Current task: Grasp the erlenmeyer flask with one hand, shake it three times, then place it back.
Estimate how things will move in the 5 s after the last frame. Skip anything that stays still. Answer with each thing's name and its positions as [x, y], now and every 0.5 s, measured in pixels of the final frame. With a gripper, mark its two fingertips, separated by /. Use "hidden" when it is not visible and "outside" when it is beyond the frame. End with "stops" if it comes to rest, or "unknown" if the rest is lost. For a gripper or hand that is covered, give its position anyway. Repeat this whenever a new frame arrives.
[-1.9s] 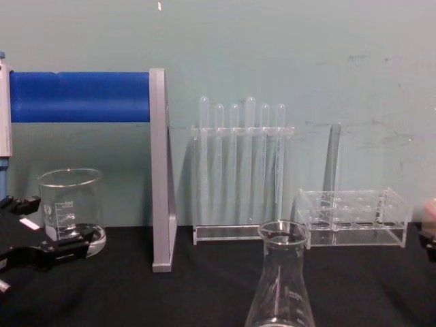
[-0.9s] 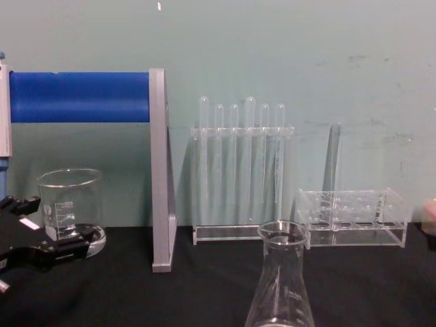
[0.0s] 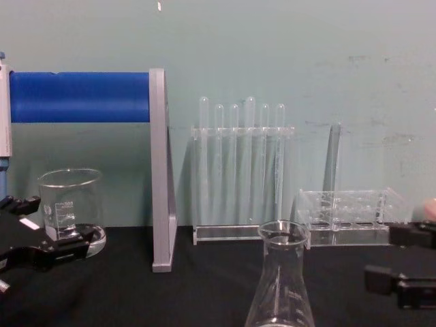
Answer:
glass erlenmeyer flask: [281, 302] [281, 302] [281, 302] [281, 302] [281, 302] [281, 302] [281, 302] [281, 302] [275, 265] [316, 214] [355, 192]
robot's right gripper: [370, 273]/[394, 231] [320, 284]/[342, 244] [276, 278]/[301, 241] [262, 271]/[288, 236] [262, 272]/[289, 236] [263, 271]/[289, 236] [268, 262]/[283, 243] [270, 260]/[282, 244] [266, 226]/[279, 212] [308, 140]/[329, 135] [367, 135]/[391, 132]

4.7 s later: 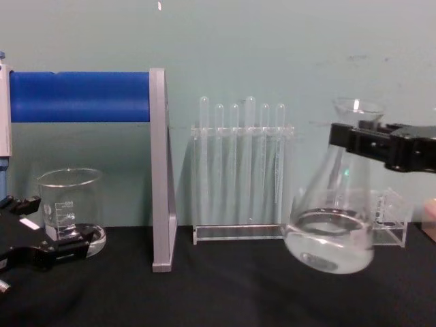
glass erlenmeyer flask: [337, 193] [367, 192] [290, 195] [229, 205] [299, 199] [403, 189] [428, 186] [338, 193] [238, 202] [240, 195] [354, 185]
robot's right gripper: [337, 132]/[360, 128] [367, 134]/[391, 131] [290, 134]/[314, 128] [207, 145]/[231, 136] [256, 133]/[279, 125] [402, 129]/[428, 124] outside [352, 134]/[375, 128] [231, 142]/[254, 133] [232, 137]/[254, 128] [356, 129]/[379, 123]

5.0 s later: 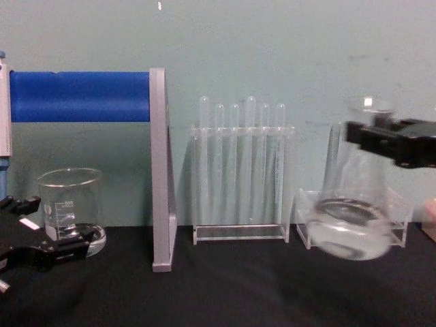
glass erlenmeyer flask: [354, 185] [424, 184] [361, 189] [299, 195] [236, 200] [366, 193] [407, 189] [373, 199] [329, 218] [284, 236] [257, 266]
robot's right gripper: [356, 129]/[379, 123] [428, 129]/outside [356, 136]/[378, 131] [236, 147]/[257, 139] [231, 142]/[253, 135] [362, 135]/[385, 130] [435, 133]/outside [332, 137]/[354, 131] [264, 148]/[285, 140] [261, 171]/[280, 160] [246, 216]/[263, 202]

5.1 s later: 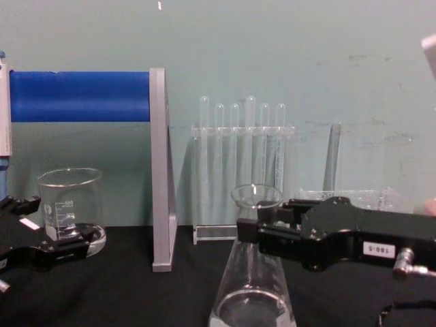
glass erlenmeyer flask: [253, 273] [246, 287] [243, 294] [242, 297] [242, 301] stops
robot's right gripper: [243, 222]/[260, 207] [233, 242]/[249, 227] [230, 250]/[246, 235] [228, 254]/[244, 238] [228, 260]/[243, 244] [227, 265]/[242, 249] [227, 266]/[242, 250] [227, 270]/[243, 253] [219, 279]/[251, 245] [218, 279]/[252, 243] [223, 284]/[257, 247]

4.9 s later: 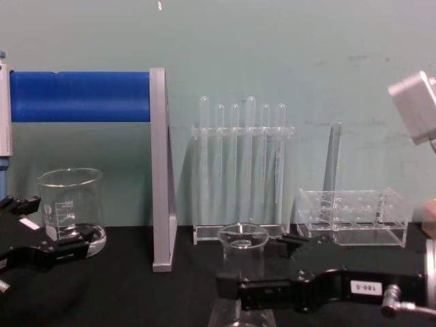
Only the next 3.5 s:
robot's right gripper: [219, 280]/[254, 244] [274, 308]/[306, 267] [360, 282]/[401, 258] [336, 253]/[384, 235] [317, 261]/[364, 244] stops

